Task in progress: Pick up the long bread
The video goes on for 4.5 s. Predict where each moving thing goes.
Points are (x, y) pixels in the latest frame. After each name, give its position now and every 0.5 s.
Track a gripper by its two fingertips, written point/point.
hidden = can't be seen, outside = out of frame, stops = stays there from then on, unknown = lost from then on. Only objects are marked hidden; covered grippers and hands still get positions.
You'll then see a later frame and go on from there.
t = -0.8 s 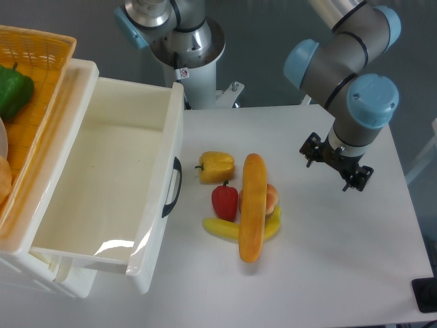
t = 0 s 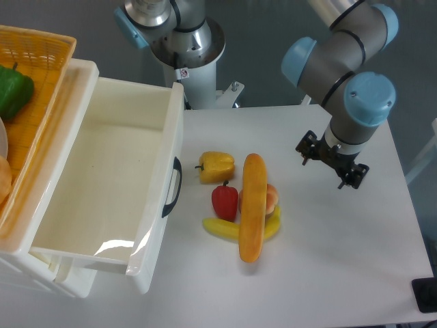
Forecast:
long bread: (253, 208) (253, 208) (253, 208) (253, 208) (253, 208) (255, 209) (257, 210) (272, 208) (302, 201) (332, 195)
gripper: (342, 185)/(309, 163) (334, 179)/(299, 162) (316, 183)/(280, 172) (304, 202)/(268, 191) (282, 221)/(248, 210) (271, 221)/(241, 211) (262, 218)/(246, 213) (273, 218)/(265, 215) (300, 210)/(296, 208) (330, 203)/(326, 201)

